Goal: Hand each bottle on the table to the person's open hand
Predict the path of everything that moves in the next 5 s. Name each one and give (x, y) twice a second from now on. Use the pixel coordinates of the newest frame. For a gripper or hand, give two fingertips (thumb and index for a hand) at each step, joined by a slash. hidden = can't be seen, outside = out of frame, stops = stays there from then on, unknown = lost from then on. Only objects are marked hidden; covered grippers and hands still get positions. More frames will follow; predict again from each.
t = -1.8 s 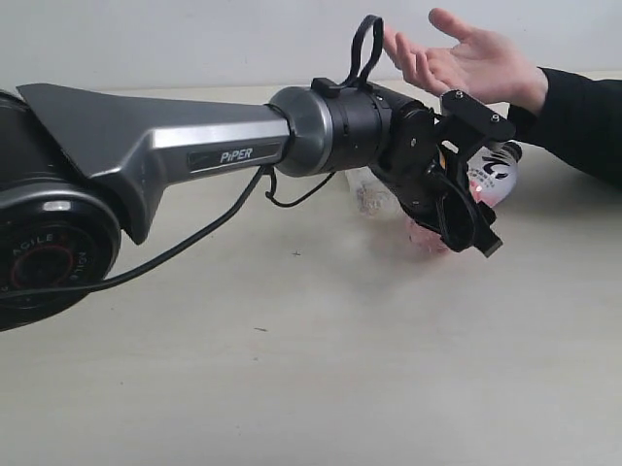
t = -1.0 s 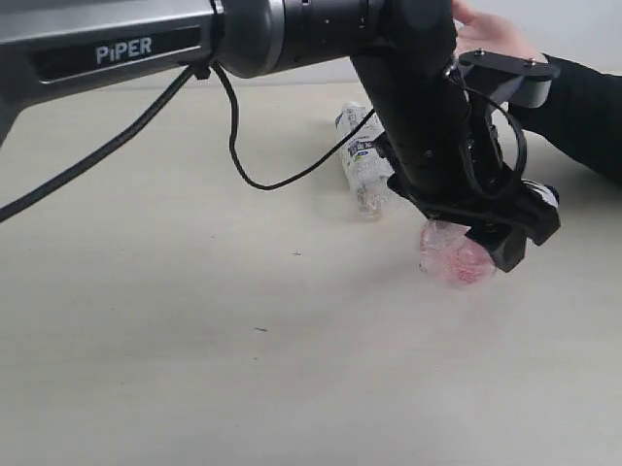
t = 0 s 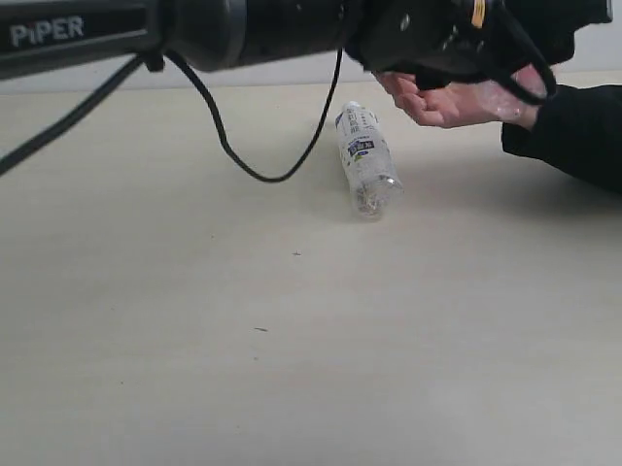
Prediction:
pink bottle with black cap: (502, 64) (477, 77) (460, 87) (457, 78) hidden hidden hidden hidden hidden hidden hidden
person's hand: (427, 35)/(371, 55) (441, 43)/(384, 65) (452, 47)/(394, 71) (463, 40)/(397, 64) outside outside outside outside outside (525, 0)/(451, 0) (437, 36)/(367, 67)
robot's left gripper: (401, 50)/(470, 25) (370, 67)/(433, 47) (365, 87)/(442, 64) (358, 41)/(447, 14) (331, 10)/outside (311, 5)/(312, 4) (294, 80)/(295, 81) (144, 136)/(144, 137) (38, 261)/(39, 262) (49, 272)/(50, 273) outside

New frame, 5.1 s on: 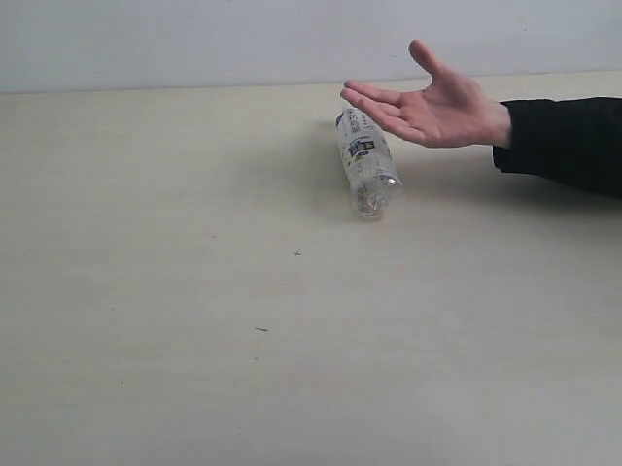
person's hand: (415, 45)/(346, 84) (414, 49)/(345, 88) (417, 47)/(347, 83) (417, 47)/(347, 83) (419, 46)/(350, 79) (419, 47)/(351, 76) (420, 44)/(354, 69) (420, 45)/(354, 69) (419, 45)/(354, 69) (420, 43)/(355, 65) (422, 41)/(357, 61)
robot's right gripper: outside outside outside outside outside outside (354, 148)/(354, 148) (488, 82)/(492, 78) (476, 228)/(484, 225) (348, 222)/(407, 212) (304, 185)/(369, 178)

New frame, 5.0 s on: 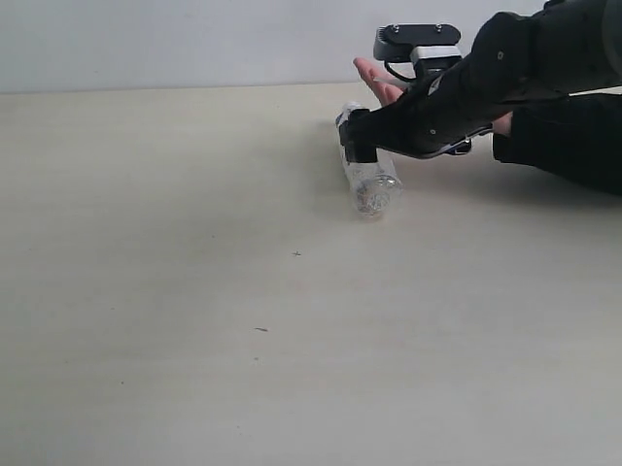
clear bottle with white label: (367, 160) (366, 160) (364, 160) (366, 169) (366, 166) (364, 145) (362, 124) (380, 75) (428, 52) (433, 83) (423, 99)
person's hand: (422, 41)/(357, 61) (422, 40)/(360, 55) (423, 39)/(363, 49) (425, 38)/(366, 51) (425, 37)/(366, 54) (422, 39)/(363, 57) (419, 40)/(360, 60) (418, 45)/(358, 67) (421, 56)/(360, 79) (427, 61)/(364, 80) (429, 61)/(366, 79)
robot's right gripper: (304, 185)/(369, 178) (292, 196)/(352, 192) (302, 203)/(346, 200) (305, 209)/(349, 205) (304, 190)/(347, 184) (306, 193)/(347, 186) (298, 162)/(339, 156) (303, 77)/(350, 71) (378, 48)/(423, 49) (368, 111)/(411, 112) (360, 127)/(401, 128)

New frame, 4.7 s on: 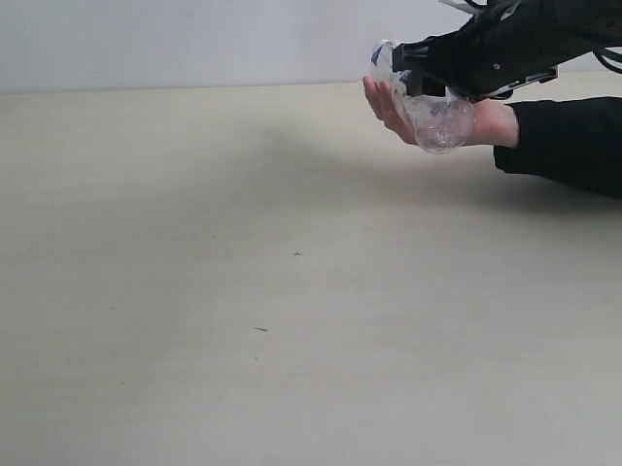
clear bottle with white label: (423, 98) (423, 100) (425, 99) (464, 81) (595, 56) hidden hidden hidden hidden hidden hidden
person's hand: (429, 61)/(366, 79) (429, 61)/(366, 80) (430, 55)/(370, 76) (461, 24)/(425, 47) (573, 0)/(583, 12) outside outside outside outside outside outside
robot's right gripper: (361, 117)/(403, 119) (345, 128)/(415, 130) (350, 56)/(437, 62) (530, 52)/(532, 52) outside outside outside outside outside stops

